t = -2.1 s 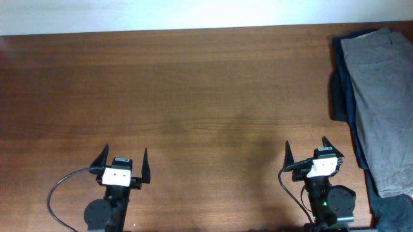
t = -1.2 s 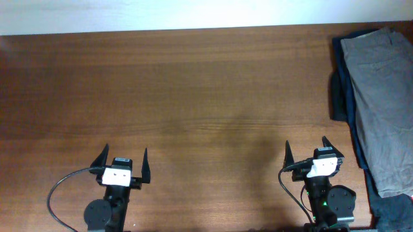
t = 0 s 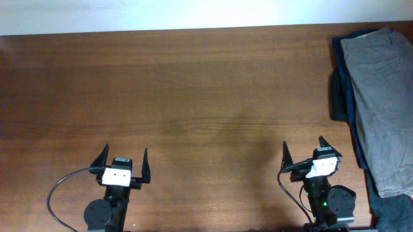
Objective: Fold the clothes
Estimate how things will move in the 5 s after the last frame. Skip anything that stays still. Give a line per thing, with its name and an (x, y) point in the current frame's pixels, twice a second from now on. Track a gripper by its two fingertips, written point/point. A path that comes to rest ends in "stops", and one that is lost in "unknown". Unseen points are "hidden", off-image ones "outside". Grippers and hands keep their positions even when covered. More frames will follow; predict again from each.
robot's right gripper: (286, 142)/(320, 137) (265, 154)/(292, 136) (284, 141)/(320, 121) (327, 68)/(369, 66) (328, 49)/(363, 47) (342, 64)/(372, 60) (345, 61)/(377, 59) (334, 62)/(364, 59) (338, 60)/(363, 59) (346, 61)/(370, 61) (354, 62)/(359, 62)

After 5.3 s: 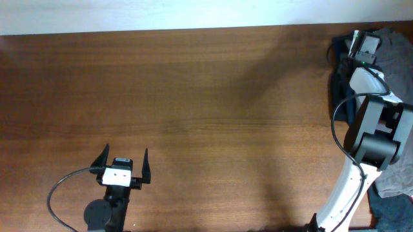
grey shorts: (385, 111) (345, 109) (305, 107) (260, 107) (212, 116) stops
robot's right gripper: (358, 62)/(358, 62) (354, 49)/(354, 49) (285, 42)/(286, 42) (186, 71)/(186, 71) (148, 100)/(155, 97) (243, 69)/(272, 69) (282, 116)/(310, 120) (270, 132)/(296, 135) (269, 131)/(294, 134) (266, 128)/(290, 130) (266, 131)/(276, 132)

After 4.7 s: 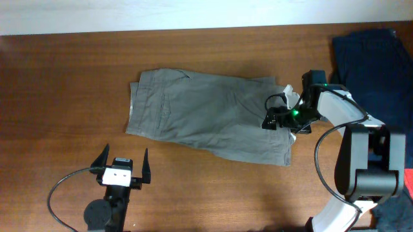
grey shorts: (212, 116) (214, 115) (223, 110) (228, 104) (228, 104) (228, 104) (228, 104) (228, 104) (228, 104) (226, 106) (217, 113)
robot's right gripper: (263, 127)/(286, 130) (267, 130)/(272, 131) (289, 106)/(290, 106) (278, 100)/(293, 104) (289, 82)/(310, 86) (228, 102)/(228, 102) (213, 121)/(213, 121) (199, 132)/(200, 132) (195, 113)/(195, 113) (192, 123)/(192, 123) (174, 134)/(174, 134)

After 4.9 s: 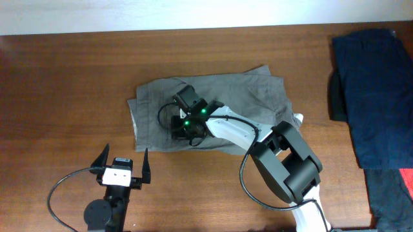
robot's left gripper: (110, 145)/(146, 149) (110, 145)/(146, 149) (110, 145)/(146, 149) (110, 145)/(146, 149) (110, 145)/(146, 149) (118, 136)/(156, 149) (125, 98)/(159, 115) (134, 93)/(161, 95) (124, 114)/(144, 104) (130, 122)/(148, 111) (131, 124)/(149, 113)
robot's right gripper: (175, 134)/(175, 134) (184, 110)/(204, 110) (266, 80)/(297, 87) (321, 88)/(358, 98) (343, 108)/(379, 121) stops

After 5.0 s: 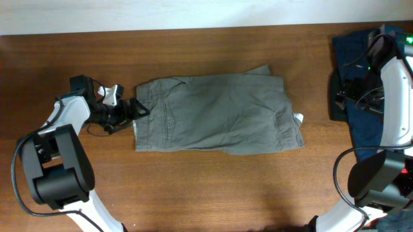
grey shorts: (217, 113) (217, 113) (223, 113) (193, 112) (163, 111) (151, 110) (167, 113) (171, 113) (176, 112) (182, 112) (184, 112)
robot's left gripper: (131, 124)/(149, 113) (140, 122)/(159, 113) (147, 119)/(149, 118) (128, 116)/(128, 116) (96, 94)/(97, 94) (96, 86)/(96, 86) (128, 84)/(128, 84) (134, 79)/(134, 79) (143, 77)/(143, 77) (157, 76)/(157, 76) (168, 80)/(169, 80)

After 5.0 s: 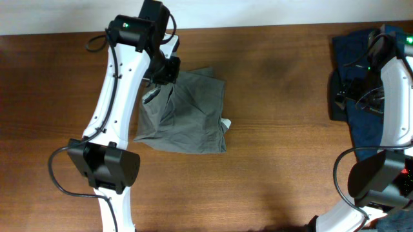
grey shorts: (184, 112) (187, 111) (189, 111) (191, 111) (193, 112) (193, 112) (193, 112) (193, 112) (192, 112) (183, 106) (170, 98)
robot's left gripper: (168, 80)/(169, 80) (178, 77)/(178, 77) (179, 77)/(180, 78) (186, 80)/(194, 81) (188, 80)/(199, 82) (165, 75)/(196, 81) (180, 90)/(180, 90) (183, 96)/(183, 96) (184, 102)/(184, 102) (172, 92)/(172, 92) (128, 86)/(128, 86)

